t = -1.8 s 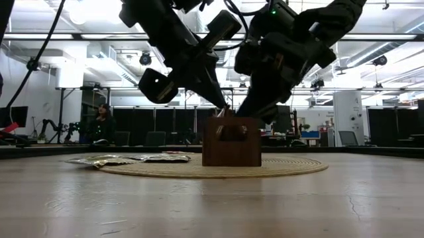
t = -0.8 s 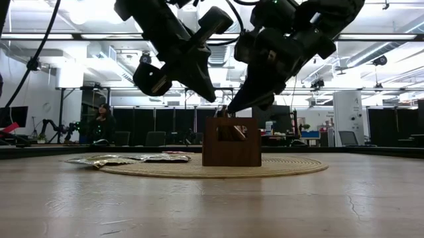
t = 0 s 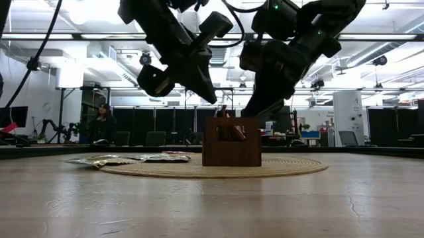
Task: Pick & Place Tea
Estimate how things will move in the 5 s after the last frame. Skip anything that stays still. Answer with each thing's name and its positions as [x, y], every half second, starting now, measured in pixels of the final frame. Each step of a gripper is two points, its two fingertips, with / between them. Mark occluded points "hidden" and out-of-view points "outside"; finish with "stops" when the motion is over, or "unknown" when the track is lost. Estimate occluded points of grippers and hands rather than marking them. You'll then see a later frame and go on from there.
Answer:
robot's left gripper: [214, 99]/[214, 99] [220, 104]/[220, 104] [221, 103]/[221, 103] [221, 95]/[221, 95] [206, 98]/[206, 98] [207, 110]/[207, 110] [219, 108]/[219, 108] [241, 97]/[241, 97] [233, 85]/[233, 85] [201, 73]/[201, 73] [177, 93]/[189, 88]
robot's right gripper: [242, 120]/[242, 120] [235, 122]/[235, 122] [220, 112]/[220, 112] [230, 113]/[230, 113] [240, 79]/[240, 79] [255, 29]/[255, 29] [264, 19]/[264, 19] stops

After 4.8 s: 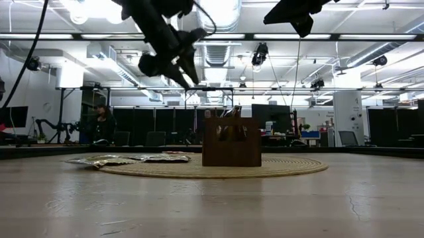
robot's left gripper: [189, 85]/[196, 81] [169, 97]/[181, 93] [173, 111]/[183, 108] [178, 129]/[186, 130] [172, 136]/[180, 136] [173, 144]/[181, 145] [173, 151]/[180, 151] [174, 150]/[174, 150] [177, 132]/[177, 132] [185, 132]/[188, 131] [180, 140]/[185, 141]

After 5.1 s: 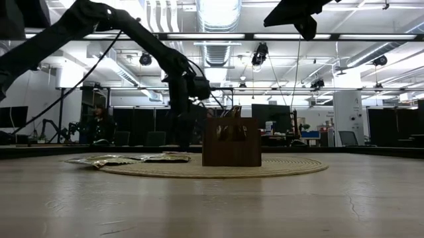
orange tea packet: [178, 153] [176, 152] [175, 150] [189, 116] [212, 58] [230, 11] [233, 0] hidden hidden hidden hidden
robot's left gripper: [179, 143]/[184, 145] [179, 151]/[183, 153] [179, 152]/[179, 153] [192, 118]/[192, 118] [219, 52]/[219, 52] outside outside outside outside outside outside
robot's right gripper: [264, 24]/[264, 24] [265, 25]/[265, 25] [265, 25]/[265, 25] [264, 25]/[265, 25] [261, 18]/[261, 18] outside/[256, 7] outside/[256, 7] outside outside [246, 0]/[246, 0] outside

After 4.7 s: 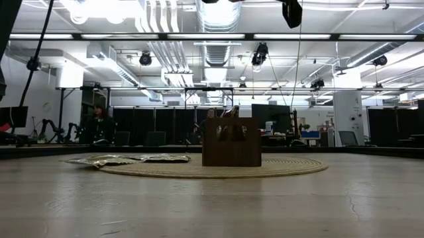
orange tea packet: hidden hidden hidden hidden [223, 5] [220, 5] [215, 6] [211, 6] [210, 6] [209, 19] [210, 45]
robot's left gripper: outside outside outside outside outside outside [206, 3]/outside outside outside [208, 15]/[208, 15] [207, 31]/[207, 31]
robot's right gripper: outside outside outside outside outside [226, 2]/[226, 2] [223, 4]/[223, 4] [223, 4]/[223, 4] outside/[219, 2] outside outside

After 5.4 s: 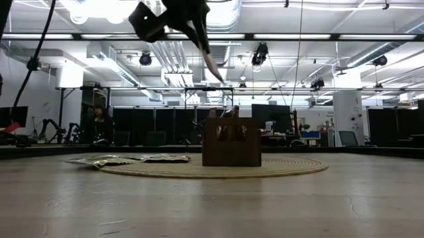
orange tea packet: [211, 65] [213, 89] [215, 88] [212, 99] [212, 109] [212, 114] [213, 114] [218, 117] [225, 118] stops
dark red tea packet: [231, 125] [231, 125] [231, 125] [231, 125] [238, 125] [241, 126] stops
robot's left gripper: [207, 52]/[207, 52] [208, 74]/[208, 74] [205, 65]/[205, 65] [204, 77]/[204, 77] [211, 95]/[211, 95] [207, 100]/[207, 100] [211, 99]/[211, 99] [209, 105]/[222, 101] [218, 95]/[233, 90] [221, 93]/[222, 93] [238, 100]/[238, 100]

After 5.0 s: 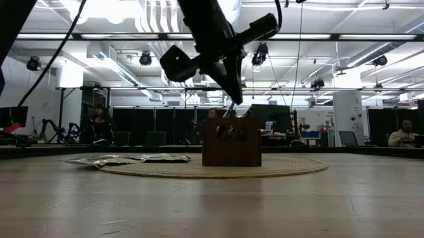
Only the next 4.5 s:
orange tea packet: [226, 118] [225, 126] [223, 126] [223, 126] [223, 126] [223, 126] [223, 126] [224, 126] [226, 127] [229, 127]
robot's left gripper: [238, 100]/[238, 100] [233, 104]/[233, 104] [210, 68]/[210, 68] [170, 73]/[177, 72] [117, 110]/[129, 111] [92, 113]/[88, 112] [92, 133]/[71, 136] [94, 143]/[71, 147] [90, 156]/[64, 161] [69, 176]/[60, 178]
robot's right gripper: outside/[298, 1] outside/[298, 1] outside/[298, 3] outside/[286, 1] [272, 10]/[272, 21] [266, 23]/[267, 33] stops

